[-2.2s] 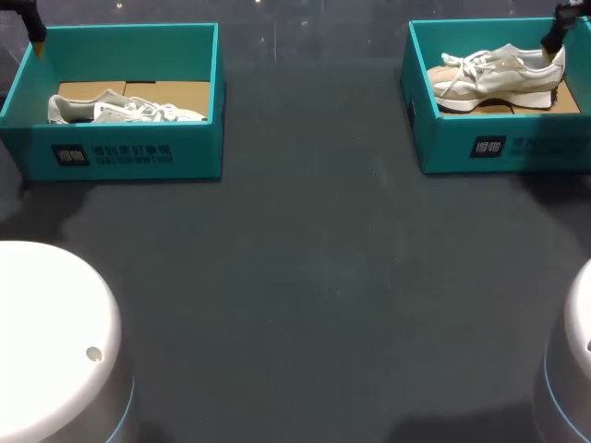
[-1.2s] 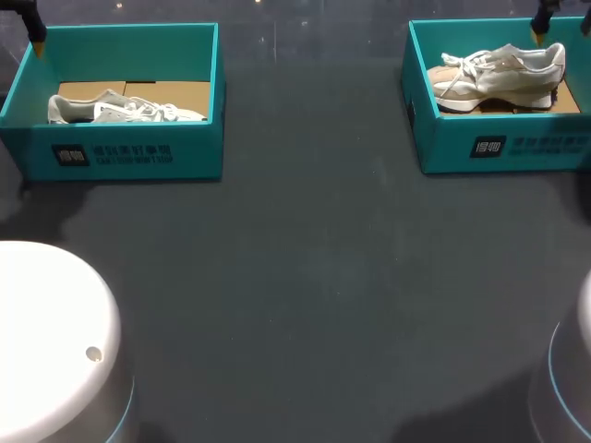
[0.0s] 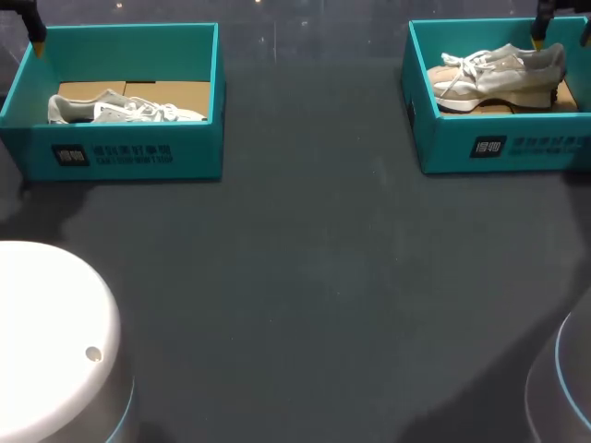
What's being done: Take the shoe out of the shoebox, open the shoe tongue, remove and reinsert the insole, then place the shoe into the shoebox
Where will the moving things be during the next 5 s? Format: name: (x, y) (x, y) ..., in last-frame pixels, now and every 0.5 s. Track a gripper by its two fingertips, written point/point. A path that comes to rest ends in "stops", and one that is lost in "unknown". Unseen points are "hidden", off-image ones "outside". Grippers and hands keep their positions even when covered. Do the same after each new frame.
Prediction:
beige and white sneaker: (497, 80) (497, 80) (497, 80) (497, 80) (497, 80) (496, 80) (494, 78) (498, 70) (508, 61) (511, 49) (514, 30)
robot's right gripper: (538, 50)/(579, 45) (539, 57)/(578, 52) (541, 63)/(569, 60) (545, 70)/(572, 67) (542, 77)/(568, 76) (540, 84)/(565, 83) (549, 84)/(557, 84) (555, 71)/(564, 70) (574, 64)/(583, 63) (580, 49)/(589, 48) (587, 27)/outside

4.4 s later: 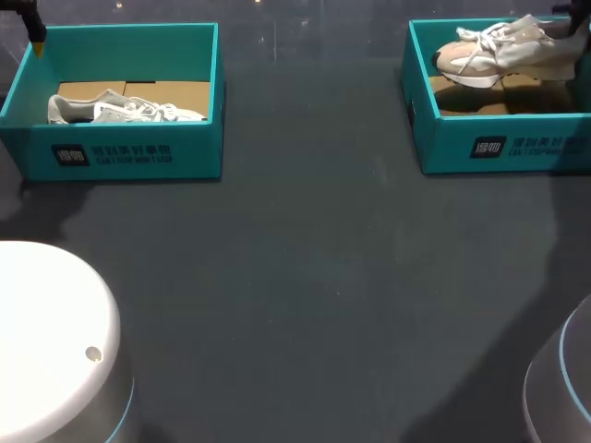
beige and white sneaker: (511, 53) (513, 34) (511, 21) (505, 10) (500, 0) (460, 20) (415, 66) (395, 97) (378, 119) (327, 183) (327, 204)
robot's right gripper: (579, 52)/(588, 51) (585, 32)/outside outside outside outside (541, 12)/(553, 9) (502, 61)/(514, 59) (486, 90)/(498, 88) (471, 110)/(484, 109) (425, 173)/(437, 173) (409, 186)/(421, 185)

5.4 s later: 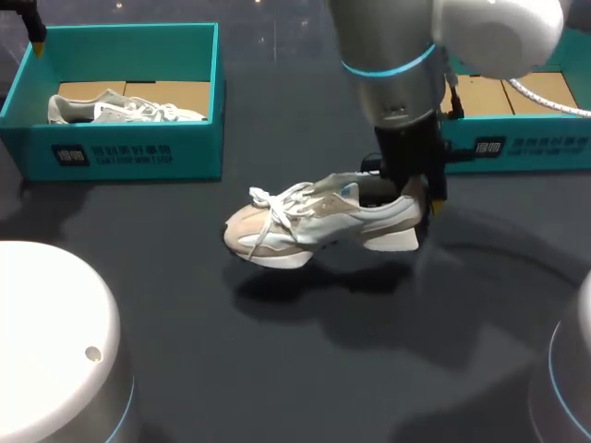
beige and white sneaker: (327, 221) (341, 256) (348, 281) (347, 287) (343, 295) (338, 294) stops
robot's right gripper: (418, 210)/(430, 209) (436, 257)/(448, 256) (439, 275)/(450, 275) (435, 283)/(446, 283) (430, 293)/(441, 294) (423, 291)/(434, 292) (421, 291)/(431, 291) (416, 288)/(432, 289) (404, 278)/(438, 276) (406, 254)/(456, 240) (430, 259)/(465, 237)

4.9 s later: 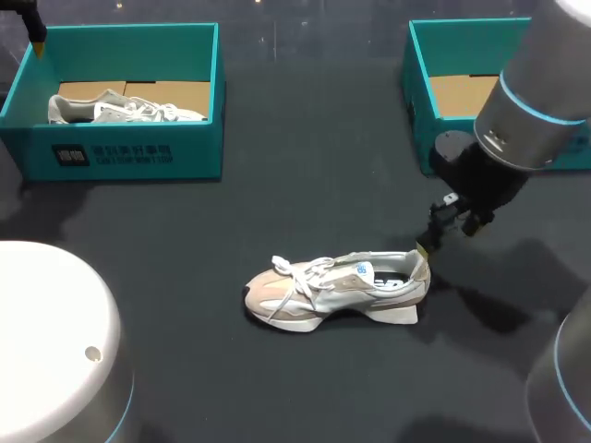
robot's right gripper: (422, 257)/(461, 236) (464, 268)/(478, 239) (484, 282)/(489, 249) (488, 289)/(488, 253) (490, 296)/(489, 255) (497, 299)/(495, 257) (489, 303)/(487, 261) (480, 304)/(477, 261) (479, 304)/(476, 261) (455, 307)/(456, 264) (437, 306)/(440, 265)

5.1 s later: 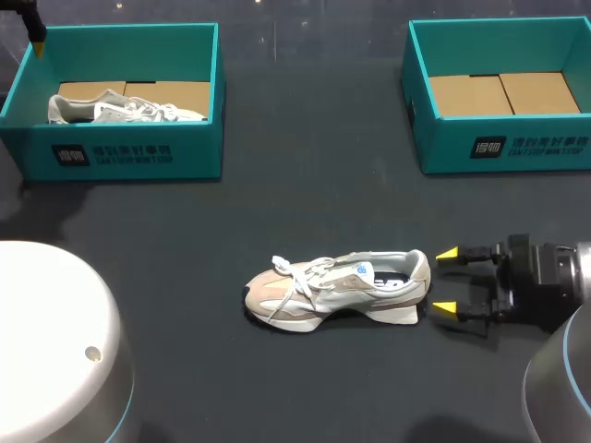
robot's right gripper: (434, 307)/(437, 266) (421, 310)/(423, 268) (417, 311)/(418, 268) (411, 310)/(410, 267) (403, 309)/(402, 267) (396, 312)/(395, 270) (393, 313)/(391, 271) (389, 314)/(386, 272) (387, 310)/(383, 271) (384, 303)/(379, 265) (384, 304)/(379, 266)

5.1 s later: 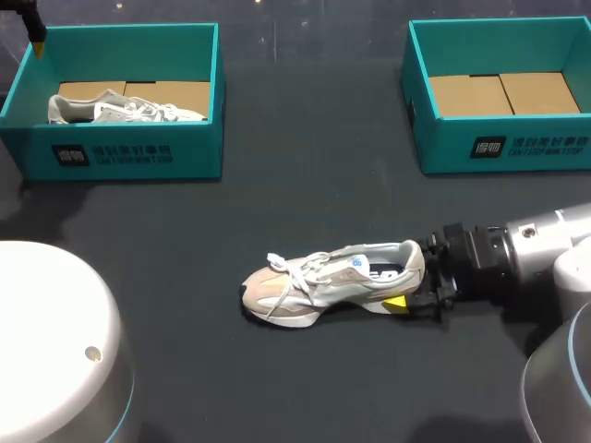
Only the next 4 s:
robot's left gripper: (35, 54)/outside (35, 55)/outside (47, 69)/outside (54, 78)/(12, 109) (75, 99)/(59, 134) (75, 117)/(79, 146) (101, 144)/(135, 166) (117, 161)/(168, 184) (139, 194)/(199, 203)

